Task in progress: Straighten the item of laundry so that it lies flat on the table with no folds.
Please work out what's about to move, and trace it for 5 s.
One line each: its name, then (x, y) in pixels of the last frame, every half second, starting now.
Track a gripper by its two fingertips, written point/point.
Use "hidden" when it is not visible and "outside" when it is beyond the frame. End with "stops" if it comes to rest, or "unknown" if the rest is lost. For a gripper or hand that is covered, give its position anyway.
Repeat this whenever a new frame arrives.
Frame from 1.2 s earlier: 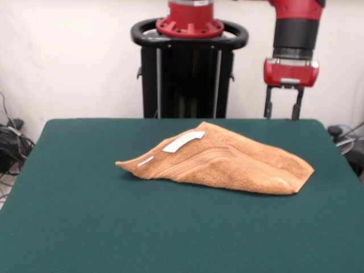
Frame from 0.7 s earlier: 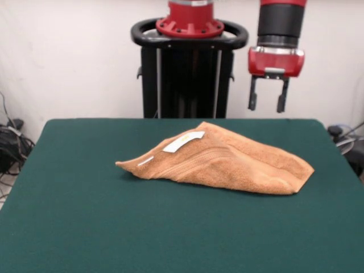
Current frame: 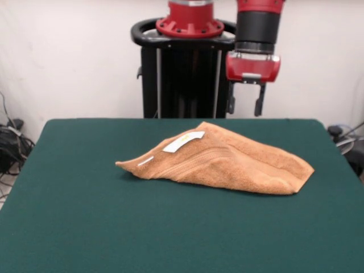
gripper: (257, 113)/(238, 112) (246, 116)/(228, 115) (232, 117)/(215, 117) (226, 120)/(210, 119) (227, 123)/(211, 123) (226, 126)/(210, 126) (227, 130)/(211, 130) (227, 136)/(211, 136) (226, 139)/(210, 139) (228, 140)/(211, 140) (221, 139)/(205, 138)

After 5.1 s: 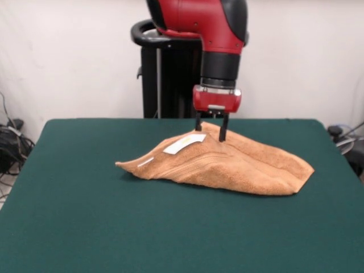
orange towel: (221, 162) (220, 162) (220, 163) (220, 164) (220, 162) (219, 161) (214, 164) (205, 175) (197, 183) (196, 188) (200, 190)
gripper: (220, 139)/(204, 138) (213, 148)/(196, 146) (213, 157)/(194, 155) (222, 160)/(204, 158) (213, 159)/(195, 155) (205, 156)/(186, 151) (194, 160)/(174, 154) (186, 168)/(166, 162) (182, 186)/(163, 185) (201, 191)/(183, 193) (216, 195)/(198, 198)

